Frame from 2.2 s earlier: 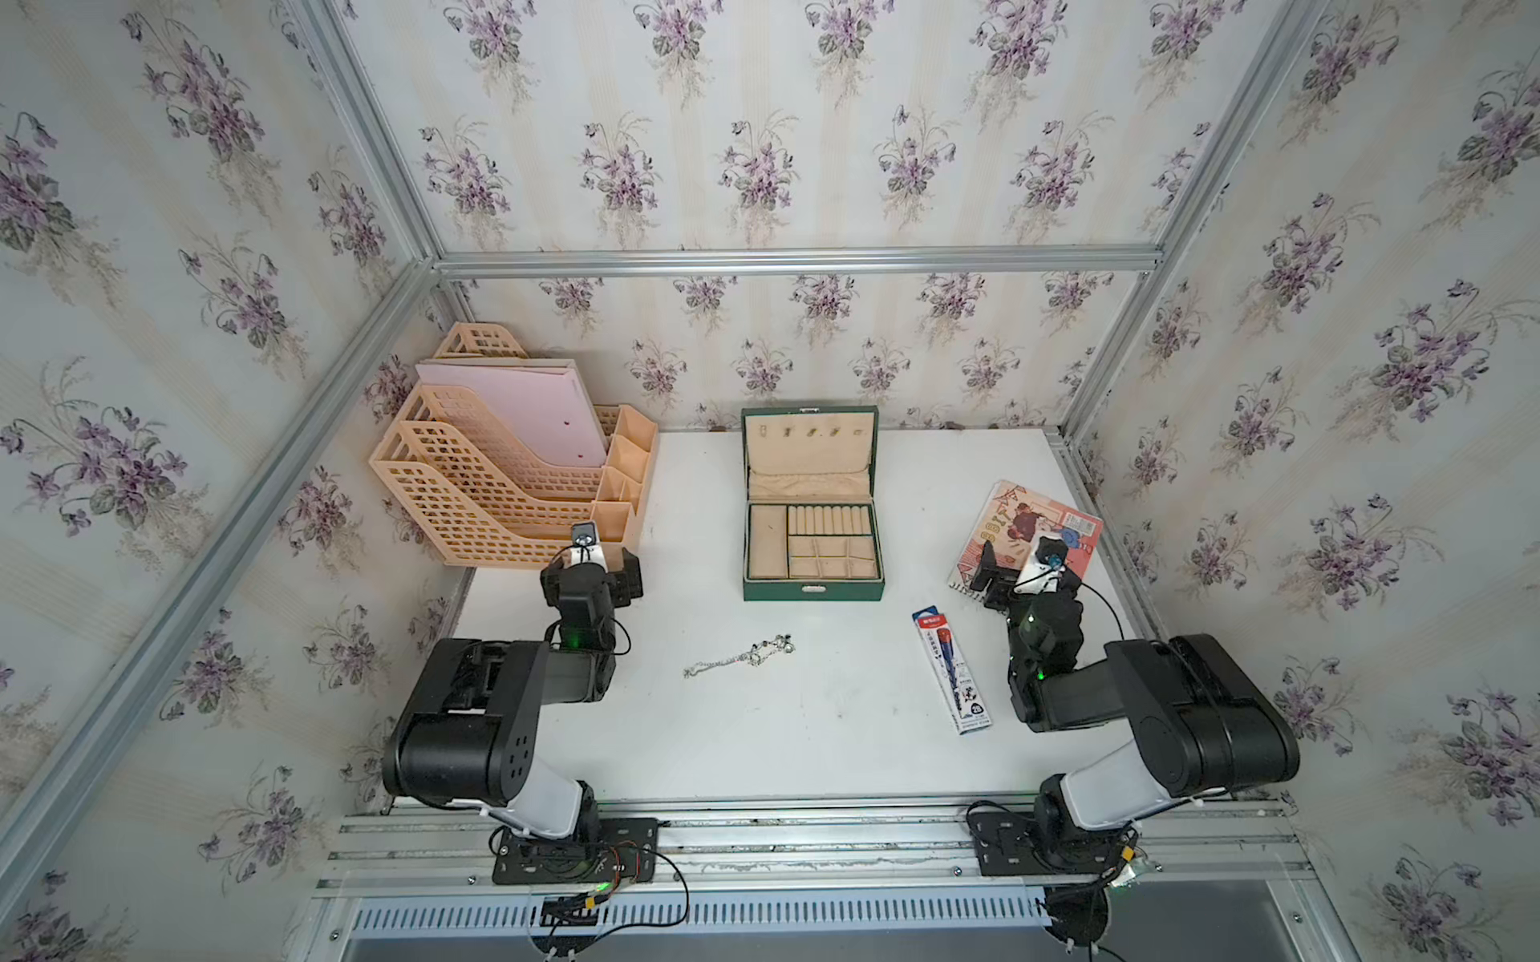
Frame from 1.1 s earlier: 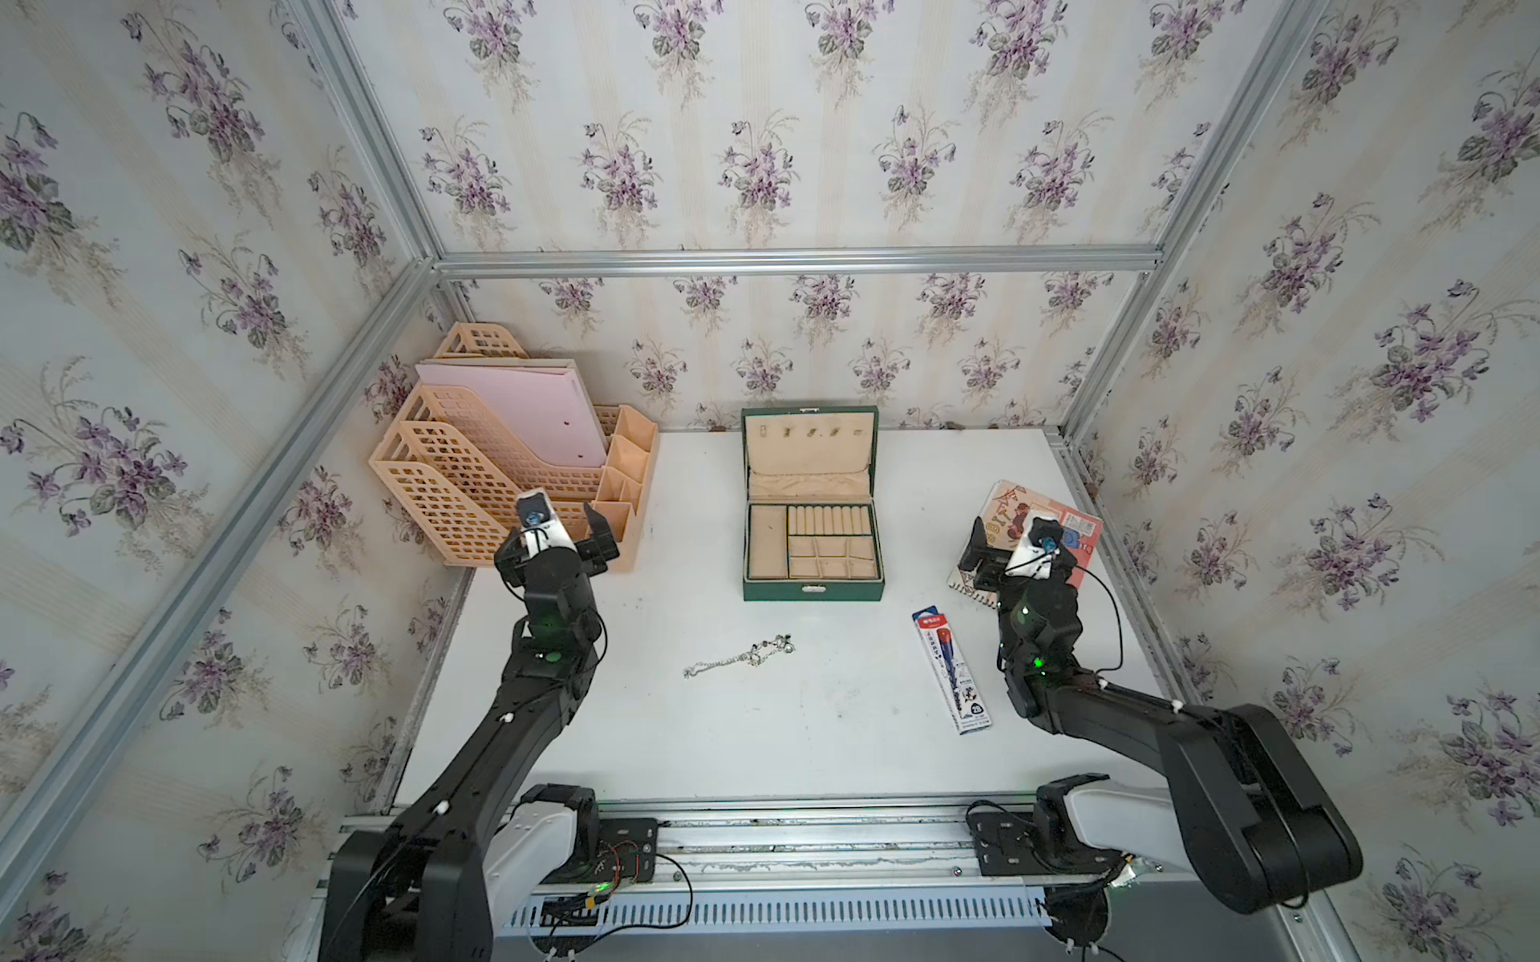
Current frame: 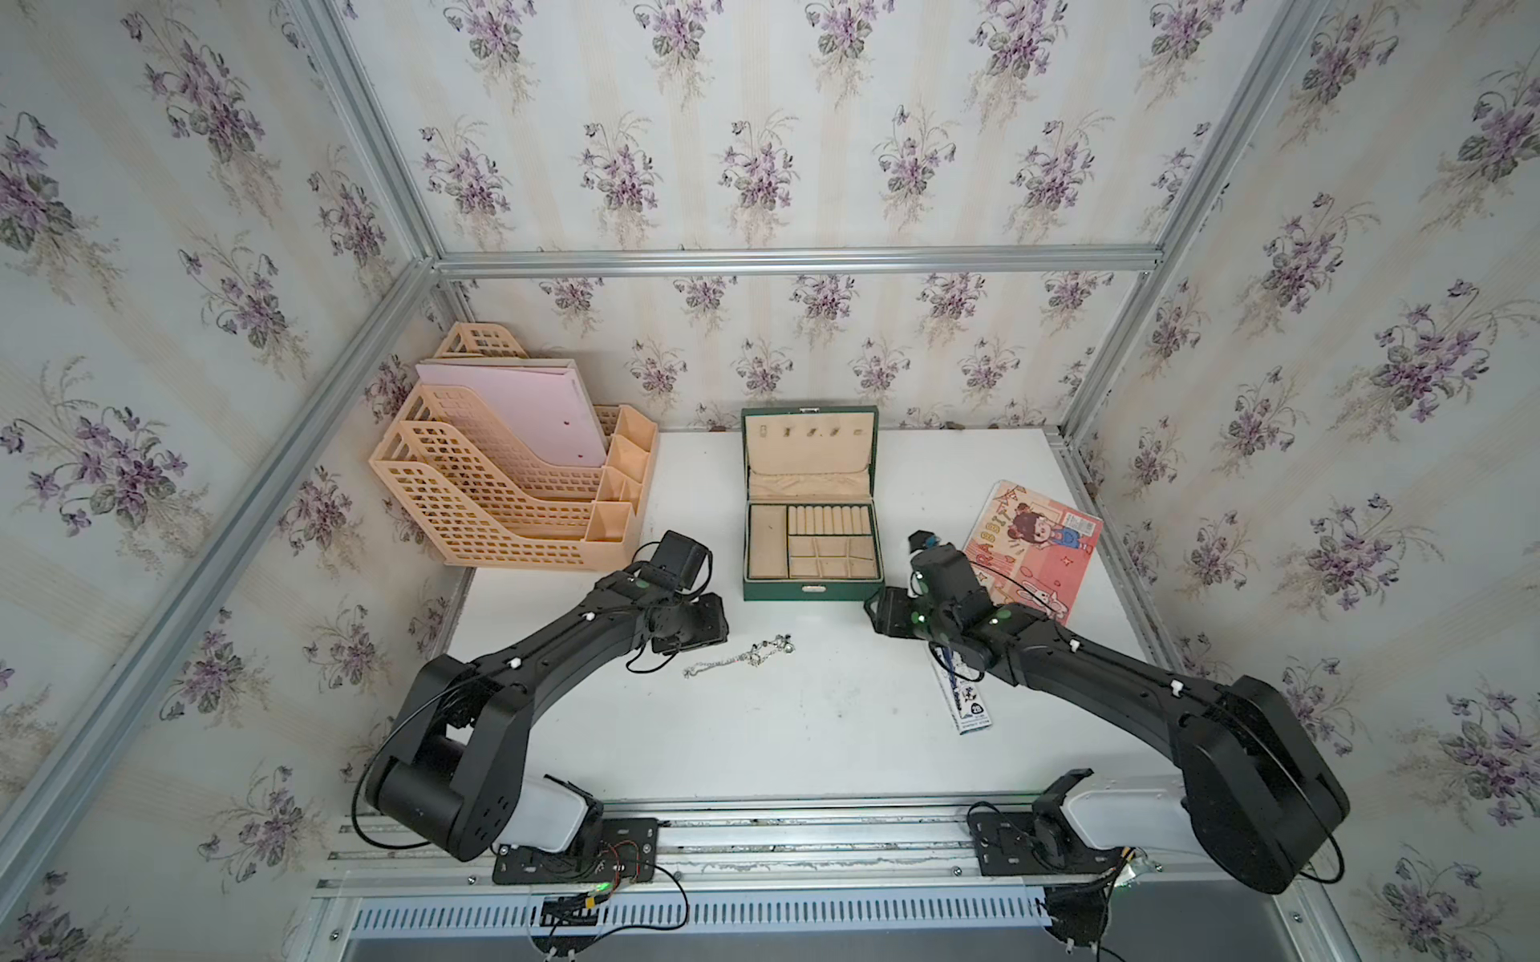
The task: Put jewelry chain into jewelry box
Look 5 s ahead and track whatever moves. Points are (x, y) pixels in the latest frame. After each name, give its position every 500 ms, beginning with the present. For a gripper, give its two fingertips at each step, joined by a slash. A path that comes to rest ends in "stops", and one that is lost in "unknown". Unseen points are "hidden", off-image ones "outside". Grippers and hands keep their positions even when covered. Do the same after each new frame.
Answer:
robot's left gripper: (699, 638)/(728, 632) (738, 644)/(753, 645) (749, 644)/(763, 646) (755, 641)/(771, 645) (758, 648)/(767, 651) (759, 636)/(760, 636) (763, 610)/(764, 611) (757, 597)/(757, 597) stops
robot's right gripper: (866, 605)/(896, 608) (857, 640)/(880, 640) (857, 638)/(881, 639) (860, 634)/(885, 634) (861, 633)/(885, 632) (866, 626)/(891, 625) (848, 617)/(871, 607) (830, 636)/(847, 618) (783, 631)/(801, 610) (766, 626)/(785, 605) (769, 619)/(785, 603)

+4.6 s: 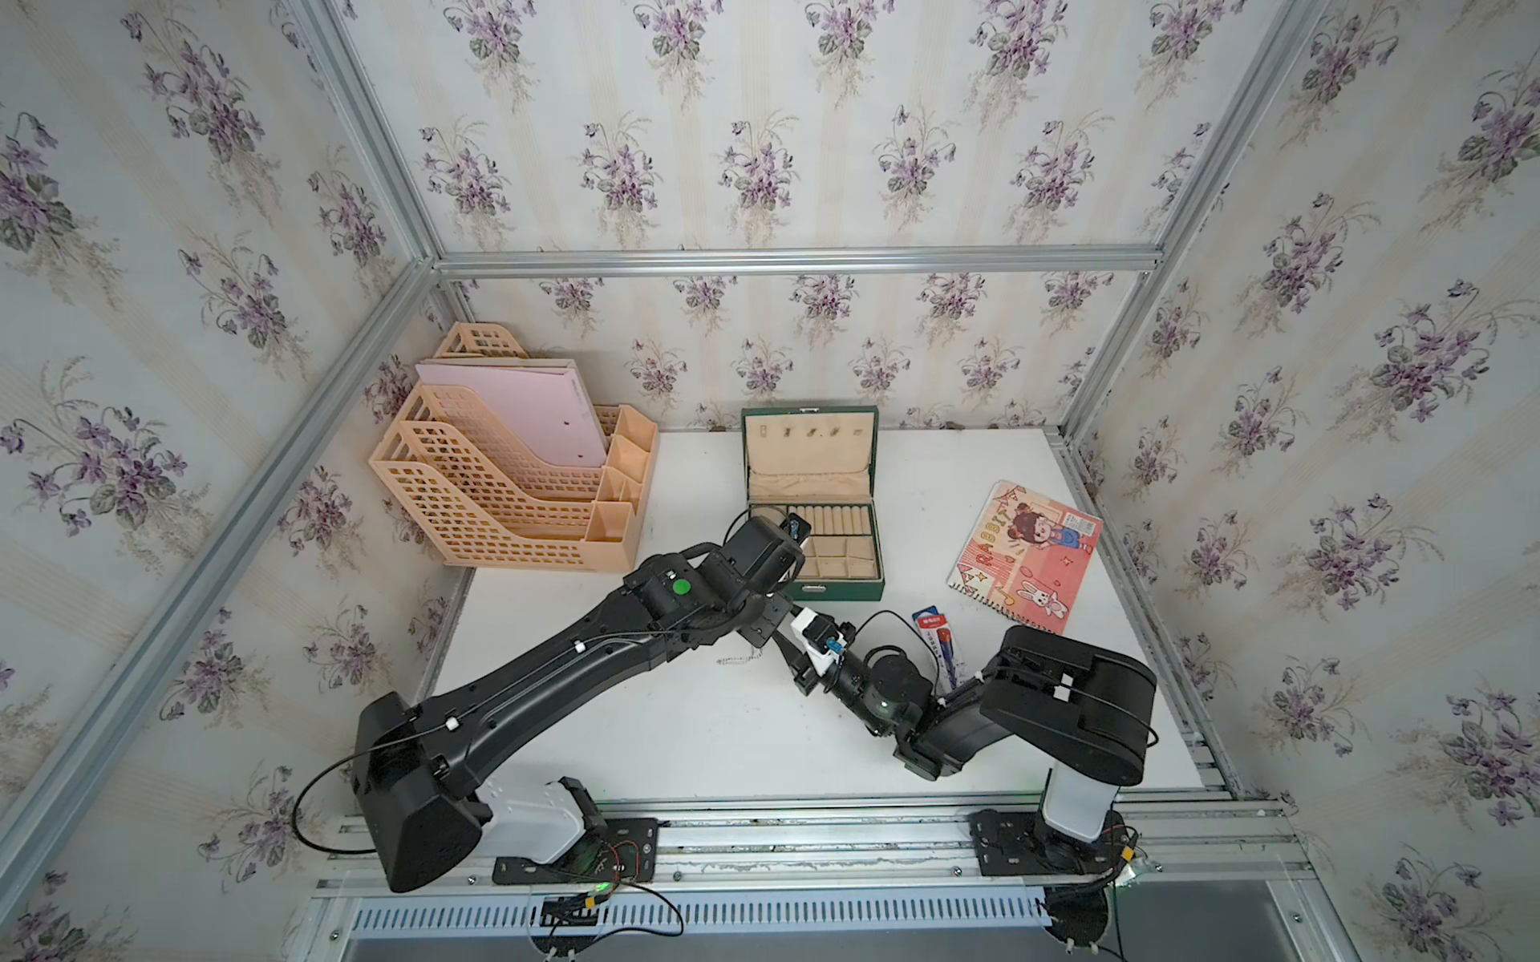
silver jewelry chain: (753, 652) (752, 659) (751, 664) (751, 664) (751, 664) (751, 664) (748, 657) (750, 614) (735, 611) stops
robot's left gripper: (763, 594)/(764, 595) (764, 597)/(764, 597) (739, 625)/(743, 626) (739, 627)/(753, 630) (747, 636)/(760, 637) (755, 636)/(756, 636) (749, 619)/(751, 619) (743, 552)/(745, 552) (738, 534)/(739, 535) (727, 549)/(729, 550) (725, 554)/(726, 554)
robot's right gripper: (766, 624)/(784, 605) (768, 618)/(784, 602) (803, 600)/(827, 588) (812, 641)/(835, 631) (828, 642)/(851, 633) (832, 639)/(855, 630) (840, 630)/(864, 621) (865, 591)/(894, 579) (907, 525)/(933, 533) (878, 542)/(904, 549) (869, 550)/(880, 552)

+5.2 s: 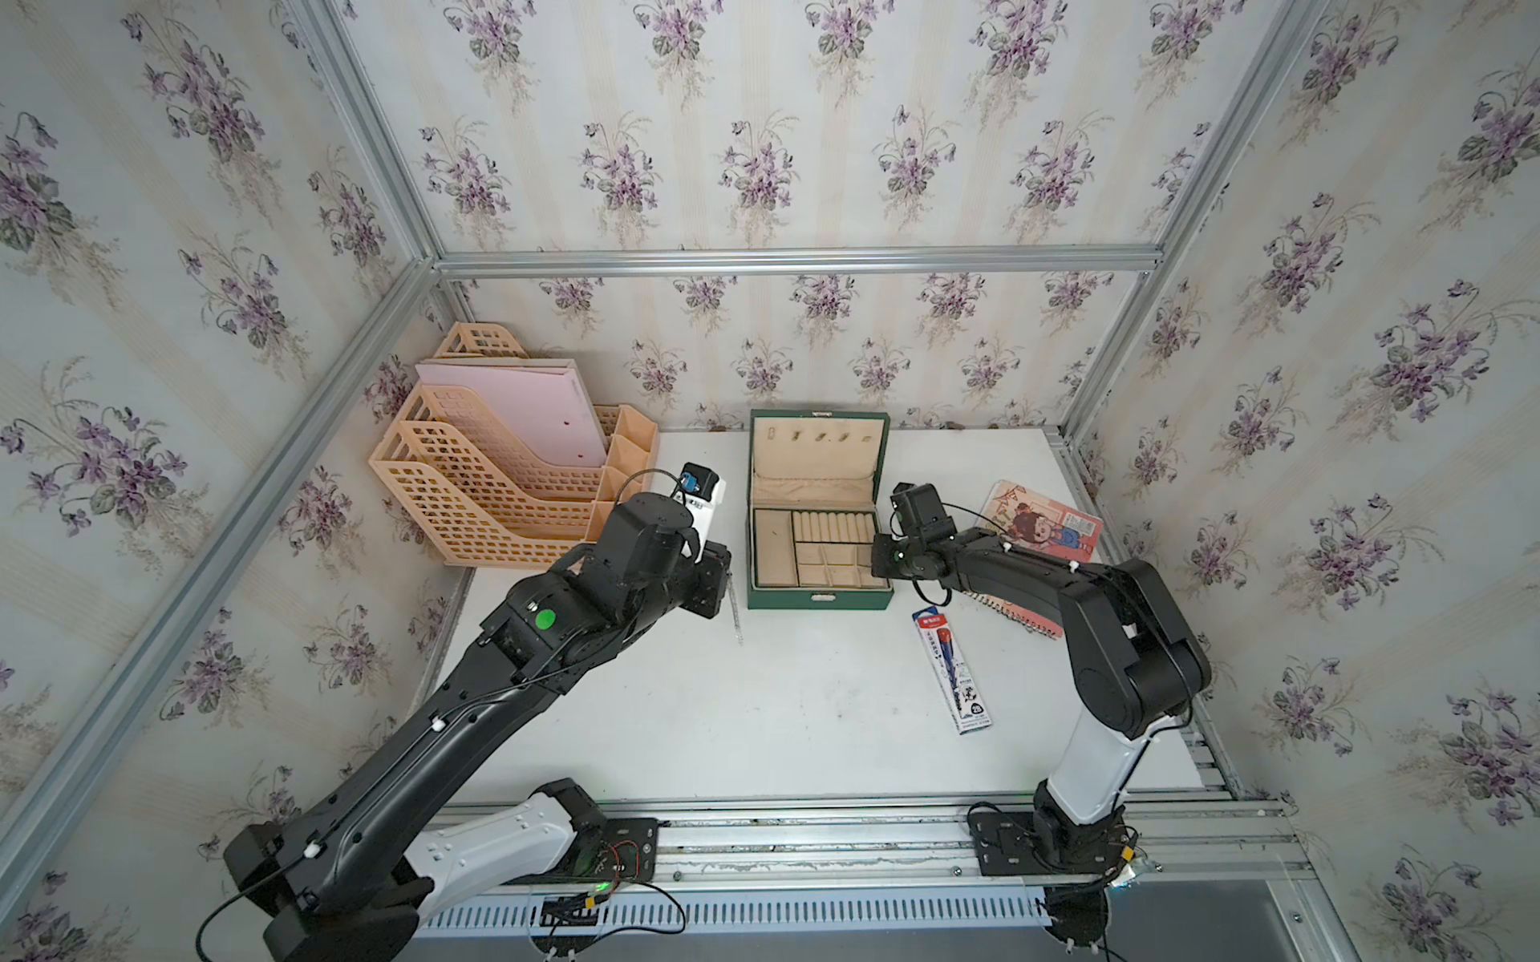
silver jewelry chain: (734, 604) (710, 611) (705, 609) (715, 614) (720, 619) (721, 623) stops
green jewelry box: (816, 512) (817, 572) (821, 599) stops
robot's left gripper: (722, 550)/(723, 550) (700, 544)/(702, 545) (689, 546)/(690, 547) (698, 547)/(700, 548) (708, 570)/(710, 570) stops
robot's right gripper: (877, 559)/(880, 560) (877, 618)/(883, 618) (877, 637)/(907, 640) (841, 563)/(869, 579) (808, 517)/(816, 541) (795, 501)/(798, 525) (792, 521)/(793, 544) (796, 513)/(795, 537) (793, 506)/(791, 528) (793, 513)/(792, 530) (789, 526)/(788, 542)

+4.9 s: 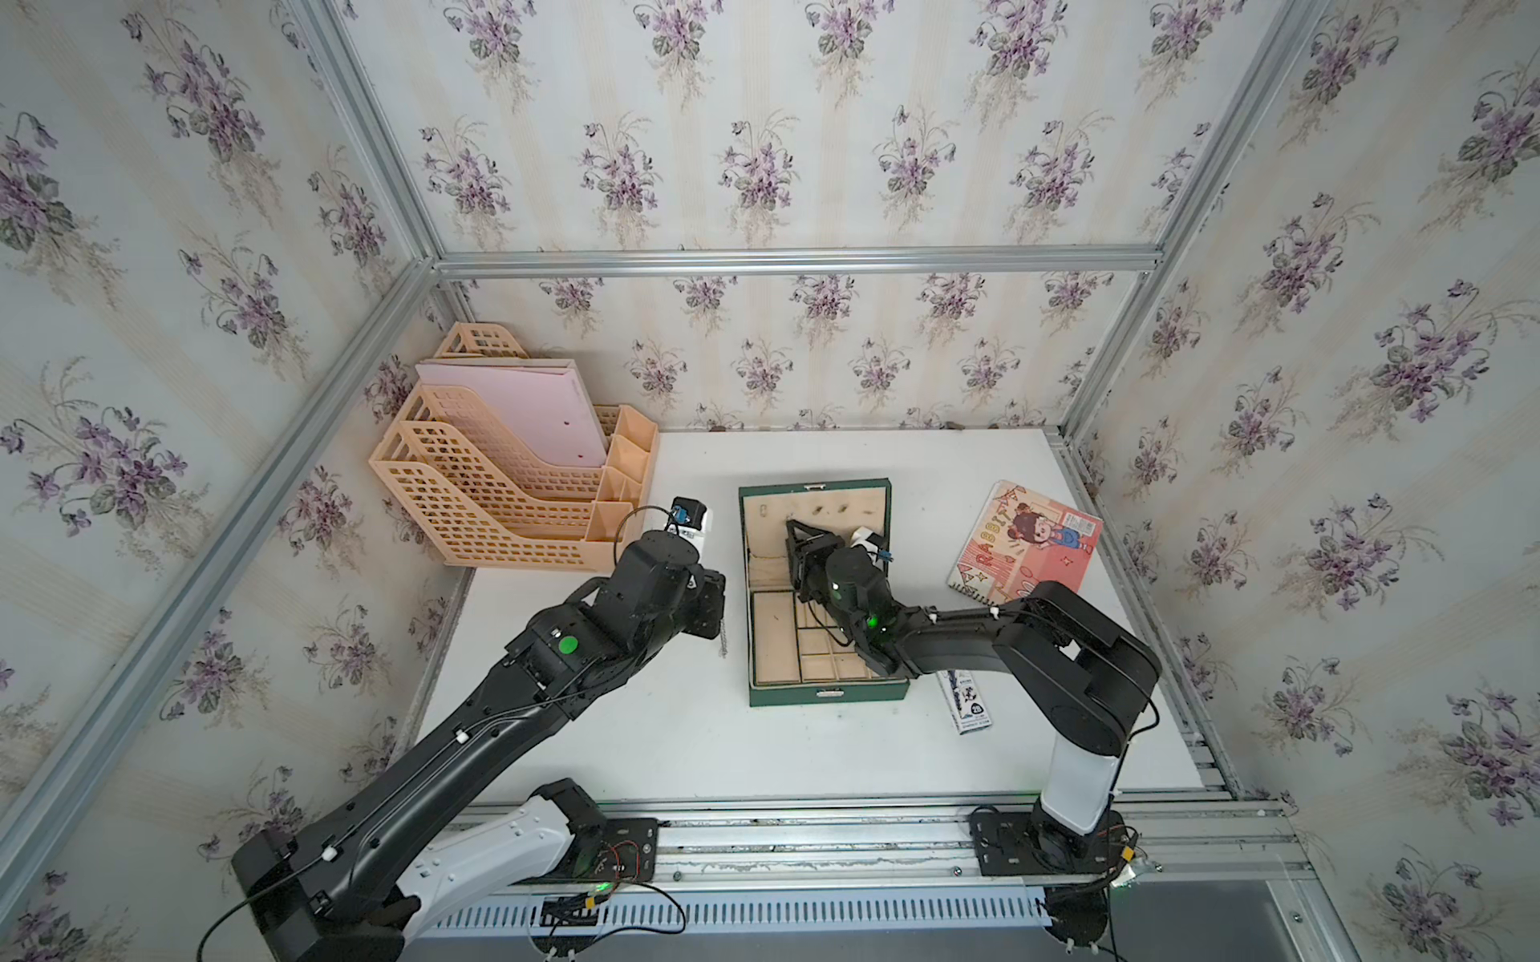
silver jewelry chain: (722, 635) (721, 632) (720, 628) (732, 594) (742, 579) (745, 580) (742, 580) (741, 578) (741, 577) (751, 565) (763, 551)
robot's left gripper: (715, 576)/(716, 576) (714, 576)/(716, 576) (712, 569)/(714, 569) (725, 543)/(727, 544) (743, 534)/(744, 535) (745, 534)/(746, 535) (742, 533)/(743, 534) (742, 533)/(743, 534) (740, 533)/(742, 534) (723, 535)/(724, 536) (739, 528)/(740, 528)
robot's right gripper: (790, 524)/(789, 540) (789, 519)/(788, 542) (794, 496)/(805, 521) (832, 571)/(892, 562) (800, 624)/(832, 591) (756, 616)/(780, 586) (742, 604)/(760, 582) (737, 604)/(748, 591) (739, 596)/(741, 594) (756, 594)/(758, 591) (790, 545)/(792, 544)

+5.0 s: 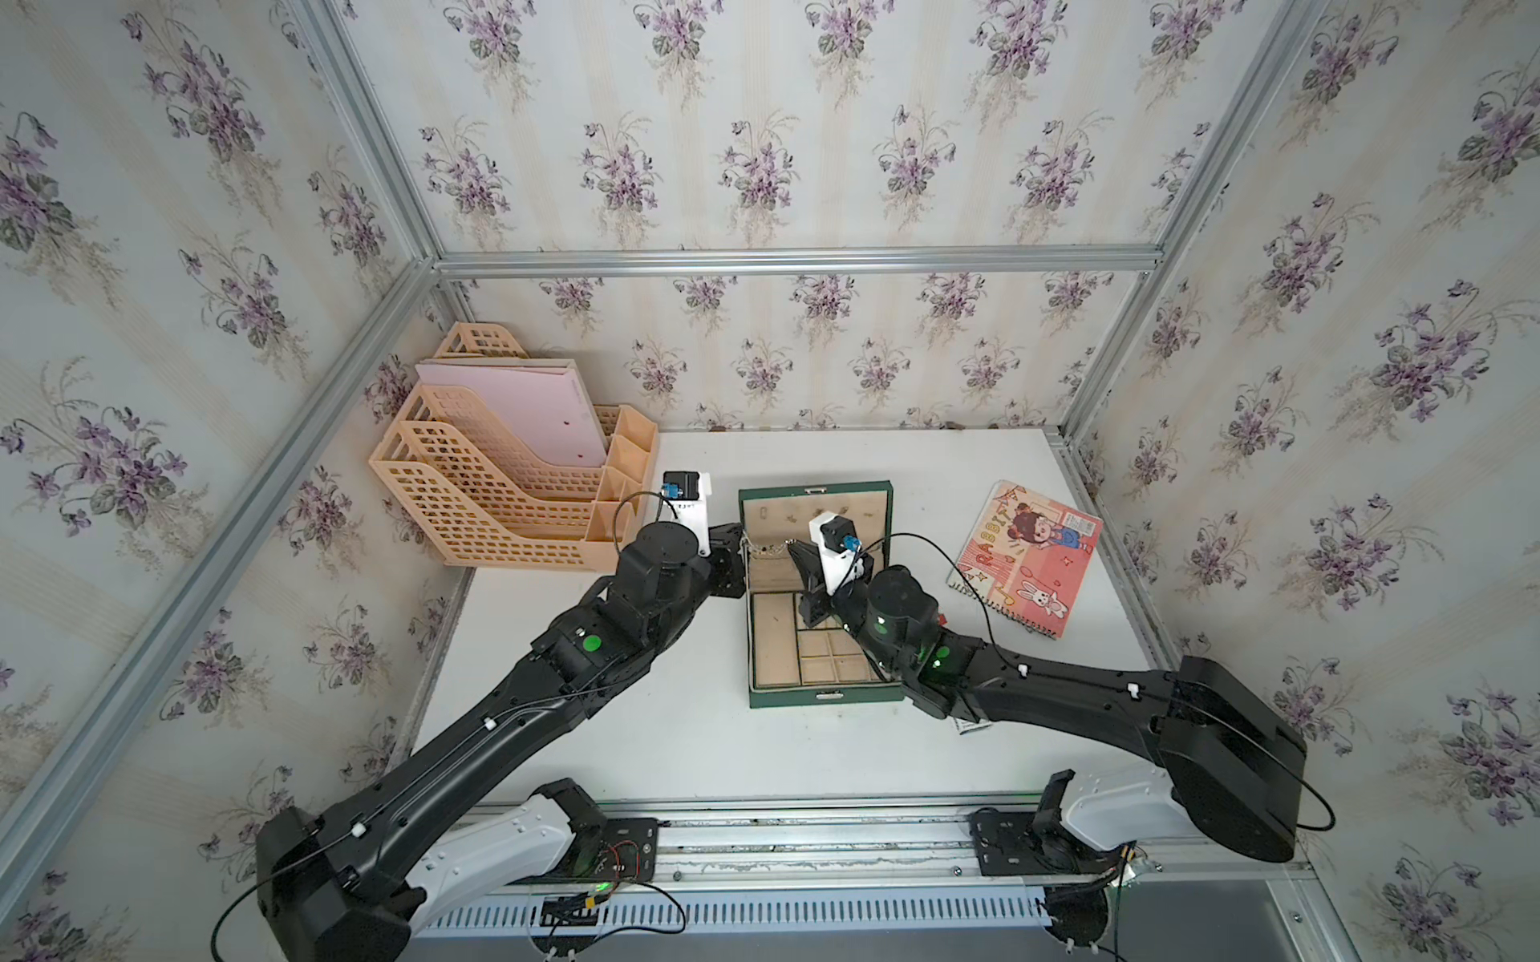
silver jewelry chain: (763, 551) (775, 539) (787, 527) (788, 520) (788, 520) (788, 524) stops
robot's left gripper: (739, 528)/(740, 528) (766, 514)/(767, 514) (768, 499)/(769, 498) (766, 496)/(767, 495) (764, 496)/(766, 496) (762, 500)/(763, 500) (756, 502)/(757, 502) (756, 502)/(757, 502) (755, 502)/(757, 502) (757, 514)/(758, 514) (774, 549)/(775, 549)
robot's right gripper: (790, 545)/(792, 544) (808, 517)/(810, 516) (804, 509)/(807, 508) (801, 498)/(803, 497) (801, 500)/(803, 500) (802, 508)/(805, 507) (800, 510)/(802, 509) (799, 513)/(805, 511) (803, 517)/(812, 515) (813, 521)/(835, 516) (834, 558)/(856, 553)

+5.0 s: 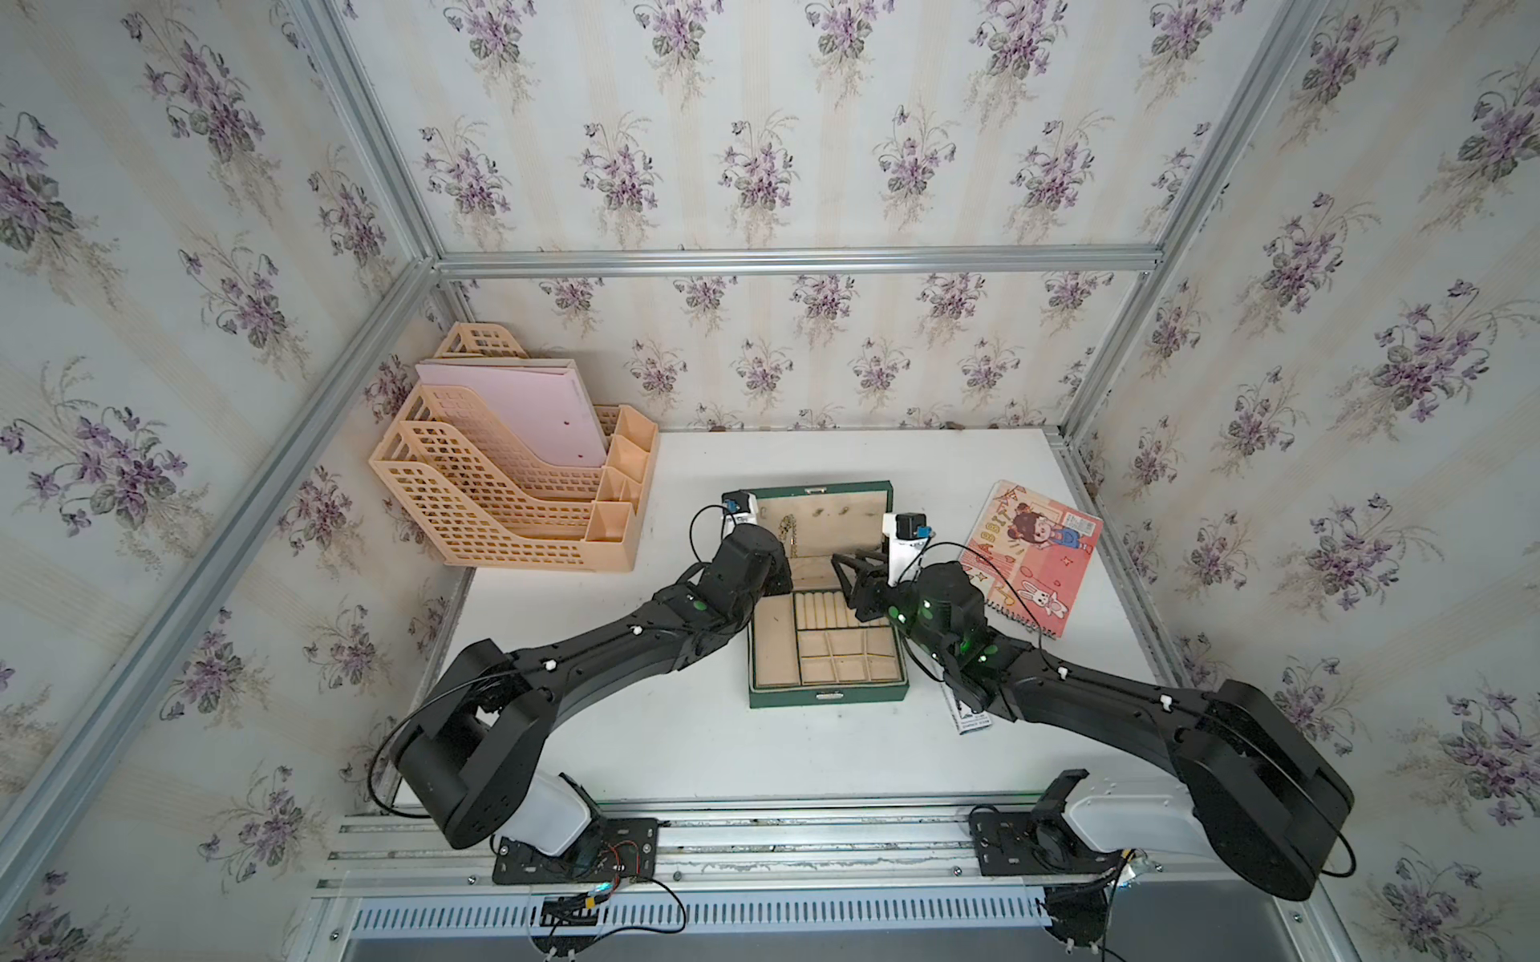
robot's left gripper: (774, 549)/(775, 549) (777, 561)/(779, 561) (783, 569)/(784, 569) (788, 566)/(789, 565) (787, 568)/(788, 568) (784, 570)/(789, 569) (783, 566)/(790, 565) (748, 550)/(766, 548) (714, 592)/(736, 589) (742, 621)/(755, 619) (745, 625)/(753, 624)
robot's right gripper: (834, 558)/(856, 553) (840, 563)/(863, 559) (844, 562)/(867, 558) (845, 561)/(869, 557) (845, 561)/(870, 557) (845, 561)/(870, 557) (845, 560)/(870, 556) (834, 538)/(865, 531) (844, 552)/(878, 537) (851, 566)/(884, 549) (829, 529)/(860, 491)

